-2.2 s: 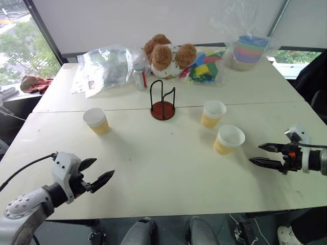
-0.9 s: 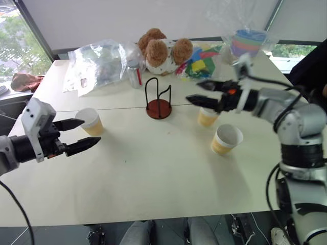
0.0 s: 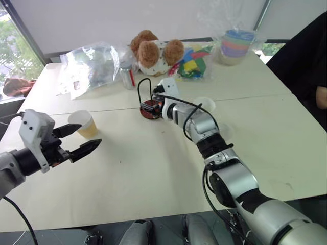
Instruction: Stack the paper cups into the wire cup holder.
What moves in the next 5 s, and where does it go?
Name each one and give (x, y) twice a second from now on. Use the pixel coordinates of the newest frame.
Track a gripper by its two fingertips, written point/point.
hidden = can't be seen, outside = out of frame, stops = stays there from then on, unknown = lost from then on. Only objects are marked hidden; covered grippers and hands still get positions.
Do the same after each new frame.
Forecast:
wire cup holder with wooden base: (151, 102) (151, 118) (151, 137) (152, 137) (153, 138) (154, 138) (153, 139) (151, 139) stops
yellow and white paper cup: (218, 136) (216, 136) (216, 136) (218, 136) (219, 137) (219, 136) (194, 121) (169, 106) (149, 106) (148, 118) (147, 129)
left gripper: (82, 125)/(102, 139) (82, 124)/(102, 139) (85, 125)/(104, 140) (98, 125)/(114, 143) (111, 125)/(124, 147) (117, 125)/(128, 148) (113, 126)/(124, 148) (108, 127)/(120, 148) (106, 126)/(118, 147) (107, 124)/(118, 146) (107, 121)/(119, 144)
right gripper: (144, 102)/(140, 106) (149, 115)/(147, 118) (151, 133)/(149, 136) (174, 132)/(174, 143) (196, 132)/(198, 150) (213, 135)/(214, 154) (192, 121)/(192, 137) (172, 106)/(171, 120) (158, 104)/(156, 116) (172, 100)/(173, 113) (186, 95)/(189, 110)

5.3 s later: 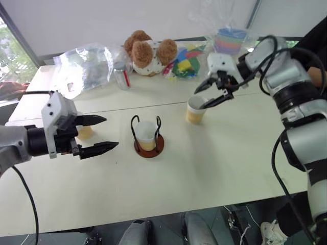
yellow and white paper cup: (197, 110) (197, 110) (197, 108) (155, 82) (146, 116) (145, 125) (147, 129) (148, 132) stops
yellow and white paper cup: (79, 126) (79, 126) (79, 126) (77, 127) (78, 126) (78, 126) (79, 125) (80, 124) (81, 123) (81, 120) (133, 83)
left gripper: (107, 119)/(119, 143) (112, 111)/(124, 135) (111, 111)/(124, 135) (96, 125)/(107, 146) (101, 128)/(113, 149) (101, 127)/(114, 148) (64, 115)/(79, 138) (46, 109)/(59, 132) (75, 112)/(80, 131) (83, 126)/(85, 128) (126, 82)/(135, 94)
right gripper: (194, 93)/(199, 108) (194, 103)/(196, 117) (195, 109)/(194, 114) (161, 82)/(159, 92) (151, 116)/(151, 125) (144, 118)/(152, 127) (157, 100)/(164, 119) (169, 96)/(171, 120) (175, 100)/(174, 124) (176, 100)/(174, 124) (203, 100)/(200, 125)

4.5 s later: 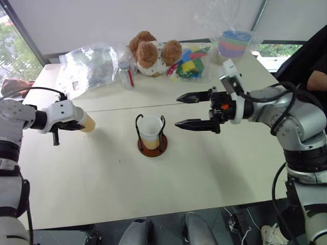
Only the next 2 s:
wire cup holder with wooden base: (152, 138) (152, 138) (152, 138) (152, 138) (145, 139)
yellow and white paper cup: (150, 131) (150, 131) (150, 131) (150, 131) (144, 132)
yellow and white paper cup: (81, 120) (133, 83) (146, 106) (151, 118) (143, 128)
left gripper: (83, 126)/(85, 128) (126, 82)/(135, 94) (139, 104)/(144, 116) (147, 114)/(139, 127) (126, 88)/(129, 104)
right gripper: (176, 100)/(174, 124) (203, 100)/(200, 125) (202, 103)/(198, 128) (202, 103)/(196, 127) (207, 101)/(197, 119)

